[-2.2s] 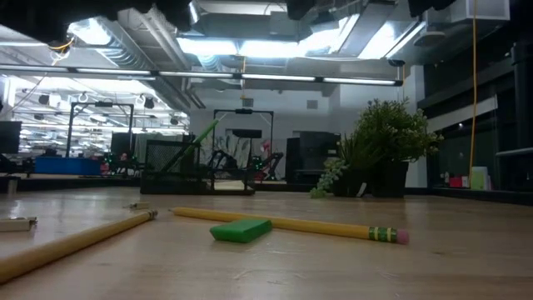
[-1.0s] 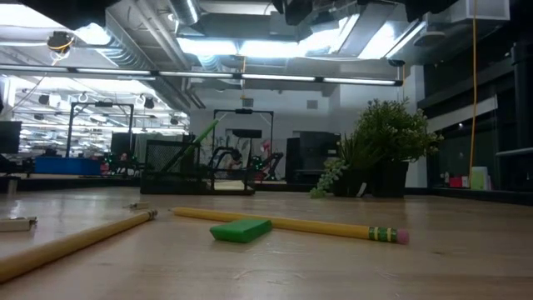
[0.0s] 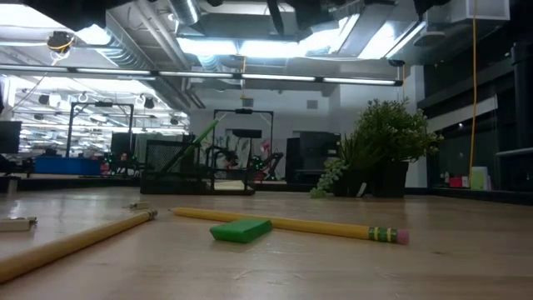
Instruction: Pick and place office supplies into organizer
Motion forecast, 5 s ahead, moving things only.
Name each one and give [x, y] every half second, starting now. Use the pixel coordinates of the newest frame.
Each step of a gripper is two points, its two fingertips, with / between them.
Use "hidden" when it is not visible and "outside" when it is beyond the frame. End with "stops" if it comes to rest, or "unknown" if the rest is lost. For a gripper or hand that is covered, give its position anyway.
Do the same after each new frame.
black pen: [273, 8] [257, 34] [229, 60] [209, 84] [187, 106] [173, 131] [170, 143] [173, 153] [172, 163] stops
robot's left gripper: outside outside [227, 34]/[228, 33] [212, 70]/[214, 70] [192, 90]/[193, 90] [178, 110]/[179, 110] [175, 120]/[178, 120] [173, 121]/[181, 119] [186, 101]/[194, 98] [204, 64]/[206, 60] [196, 35]/[196, 35]
robot's right gripper: outside [292, 25]/[293, 34] [298, 40]/[298, 40] [297, 52]/[297, 52] [291, 84]/[291, 84] [289, 81]/[289, 81] [288, 79]/[288, 79] [288, 79]/[288, 79] [288, 79]/[288, 79] [294, 67]/[294, 67] [329, 64]/[329, 64]

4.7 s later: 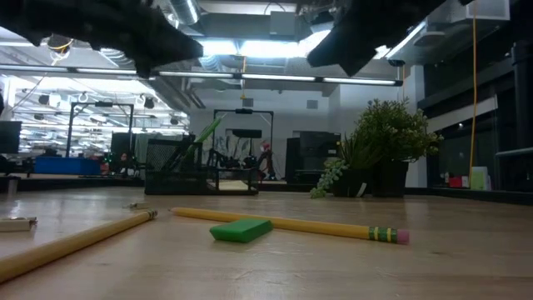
yellow pencil: [288, 224] [288, 224] [288, 224] [288, 224] [288, 224] [288, 224] [288, 224] [287, 222] [286, 221] [280, 221] [277, 222]
robot's left gripper: [203, 52]/[203, 50] [189, 26]/[189, 26] [165, 27]/[165, 27] [168, 30]/[167, 28] stops
robot's right gripper: [307, 61]/[307, 61] [335, 73]/[335, 73] [332, 109]/[331, 114] [310, 136]/[312, 144] [329, 149]/[329, 158] [340, 238]/[339, 234] [343, 244]/[342, 238] [354, 242]/[352, 235] [354, 242]/[352, 235] [357, 245]/[355, 240] [356, 245]/[355, 243]

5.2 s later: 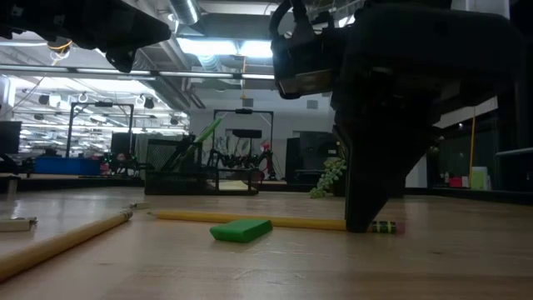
yellow pencil: [277, 222] [274, 220] [271, 218] [268, 218] [265, 221] [263, 223] [263, 223] [263, 222] [262, 221] stops
robot's right gripper: [356, 245]/[355, 243] [343, 225]/[343, 224] [327, 185]/[327, 185] [277, 169]/[278, 171] [265, 172]/[268, 175] [272, 192]/[274, 192] [276, 226]/[278, 220] [276, 233]/[278, 226] [274, 233]/[277, 229] [273, 232]/[276, 226] [271, 233]/[273, 226]

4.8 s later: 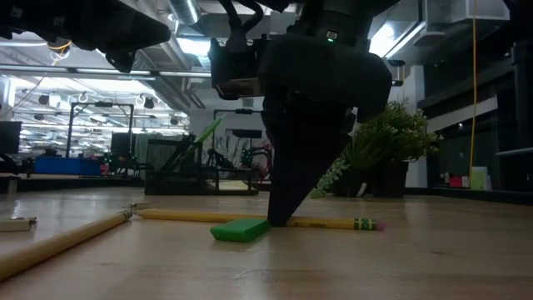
robot's right gripper: [271, 232]/[273, 226] [271, 234]/[273, 227] [272, 235]/[274, 229] [271, 234]/[272, 230] [270, 233]/[271, 230] [270, 232]/[270, 231] [270, 232]/[270, 231] [265, 224]/[265, 223] [270, 214]/[270, 214] [270, 212]/[271, 211] [277, 161]/[278, 161]

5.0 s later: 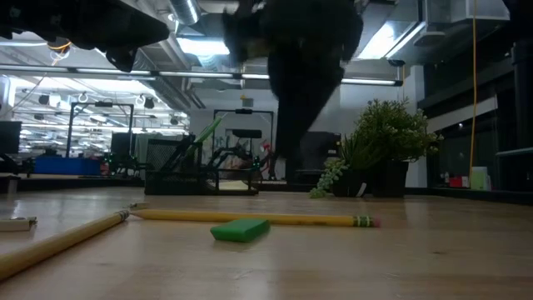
green eraser: [240, 230] [240, 230] [240, 230] [240, 230] [240, 230] [240, 230] [239, 229] [233, 228] stops
robot's left gripper: [167, 33]/[165, 30] [196, 45]/[196, 45] [223, 69]/[223, 69] [257, 69]/[255, 65] [251, 140]/[247, 134] [249, 187]/[241, 190] [255, 205]/[247, 209] [257, 221]/[251, 228] [252, 226]/[246, 231] [248, 227]/[242, 232] [244, 228]/[239, 234]
robot's right gripper: [277, 161]/[278, 161] [292, 96]/[292, 96] [325, 71]/[325, 71] [356, 76]/[355, 77] [357, 78]/[356, 79] [359, 82]/[358, 84] stops

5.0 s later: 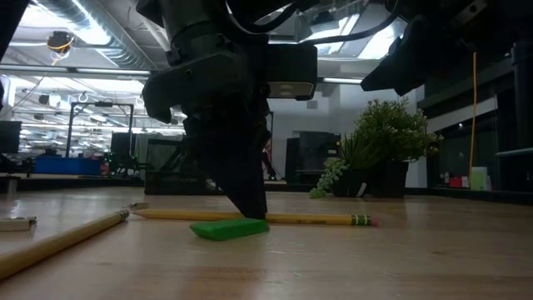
yellow pencil: [255, 217] [255, 217] [255, 217] [255, 217] [256, 217] [257, 217] [243, 216] [244, 162] [250, 96] [241, 56] [219, 60]
robot's left gripper: [244, 228]/[239, 234] [236, 231]/[229, 237] [229, 241]/[222, 248] [228, 242]/[223, 246] [227, 243]/[224, 245] [227, 243]/[225, 244] [227, 221]/[226, 221] [227, 190]/[226, 191] [241, 111]/[241, 111] [236, 51]/[236, 50] [216, 63]/[217, 63]

